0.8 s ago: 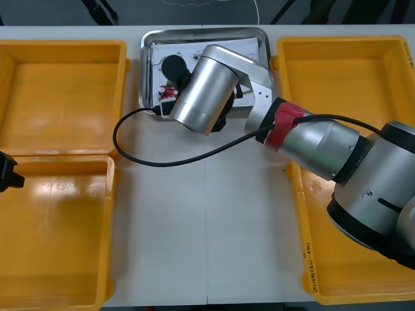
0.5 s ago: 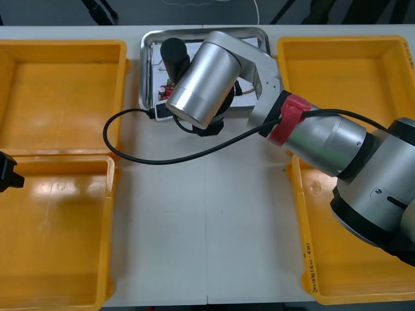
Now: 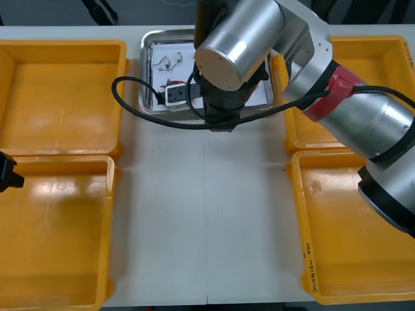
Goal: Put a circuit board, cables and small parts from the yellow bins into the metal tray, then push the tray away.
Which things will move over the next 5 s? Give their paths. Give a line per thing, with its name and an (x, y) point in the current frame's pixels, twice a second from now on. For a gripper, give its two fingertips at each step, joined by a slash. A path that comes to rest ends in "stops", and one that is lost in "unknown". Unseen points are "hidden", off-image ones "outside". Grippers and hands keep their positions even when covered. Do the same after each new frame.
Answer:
robot's right gripper: (214, 127)/(212, 107) (229, 135)/(235, 114) (260, 148)/(273, 132) (290, 153)/(307, 143) (315, 163)/(335, 157) (341, 177)/(362, 175) (350, 188)/(373, 187) (351, 188)/(374, 187) stops

